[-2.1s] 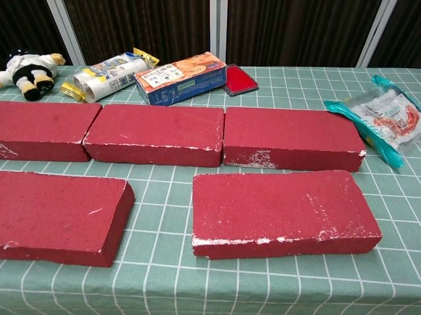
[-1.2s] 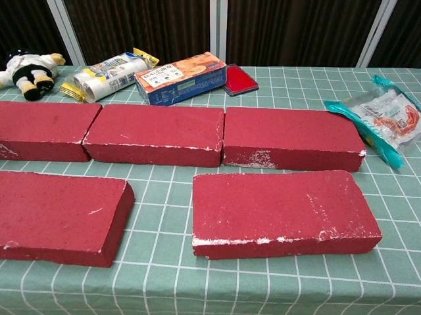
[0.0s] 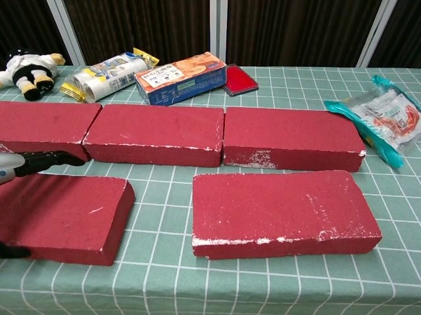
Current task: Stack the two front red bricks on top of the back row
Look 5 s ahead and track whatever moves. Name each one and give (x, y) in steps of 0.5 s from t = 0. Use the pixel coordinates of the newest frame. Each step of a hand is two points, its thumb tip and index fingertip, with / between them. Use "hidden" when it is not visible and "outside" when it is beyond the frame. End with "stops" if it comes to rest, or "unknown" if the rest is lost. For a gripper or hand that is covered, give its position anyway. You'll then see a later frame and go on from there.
red brick: (59, 217) (59, 214) (59, 213) (58, 193) (60, 154) (65, 112) (75, 108) (80, 111) stops
left robot hand: (30, 253)/(84, 163) (34, 251)/(88, 167) (35, 251)/(89, 170) (31, 231)/(86, 151) (41, 188)/(90, 116) (62, 136)/(100, 81) (79, 130)/(115, 79) (86, 133)/(121, 83) (87, 135)/(122, 85) stops

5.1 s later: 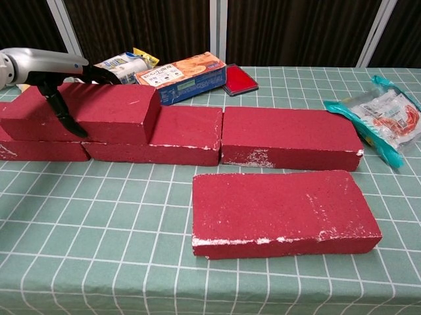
left robot hand: (87, 136)/(122, 85) (88, 136)/(122, 86) (87, 139)/(122, 85) (72, 129)/(108, 70) (52, 117)/(86, 53) outside outside outside outside outside outside
right robot hand: outside outside outside outside outside outside (356, 251)/(275, 151) (332, 245)/(268, 162) (318, 247)/(258, 167) (312, 248)/(255, 170) (310, 244)/(258, 167)

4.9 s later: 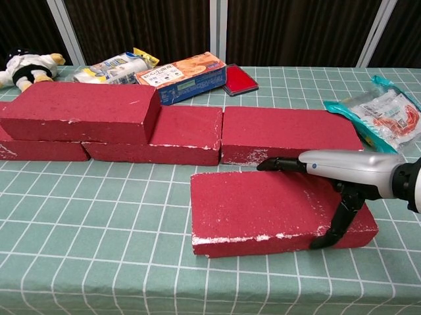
red brick with chipped white edge: (280, 211) (281, 206) (281, 177) (272, 105) (252, 96) (235, 108) (231, 111) (228, 113) (225, 114) (222, 115) (219, 117)
right robot hand: (310, 246)/(257, 168) (310, 237)/(259, 158) (311, 209)/(260, 126) (297, 132)/(257, 61) (272, 116)/(241, 58) (255, 128)/(227, 70) (250, 131)/(223, 74) (247, 132)/(220, 76) (244, 133)/(217, 78) (240, 134)/(215, 79) (237, 136)/(213, 81)

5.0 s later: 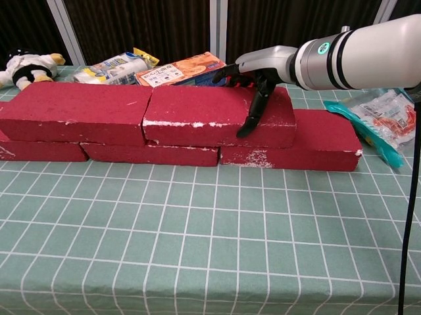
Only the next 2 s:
right robot hand: (237, 136)/(213, 81) (235, 136)/(210, 81) (257, 112)/(230, 48) (286, 82)/(255, 4) outside

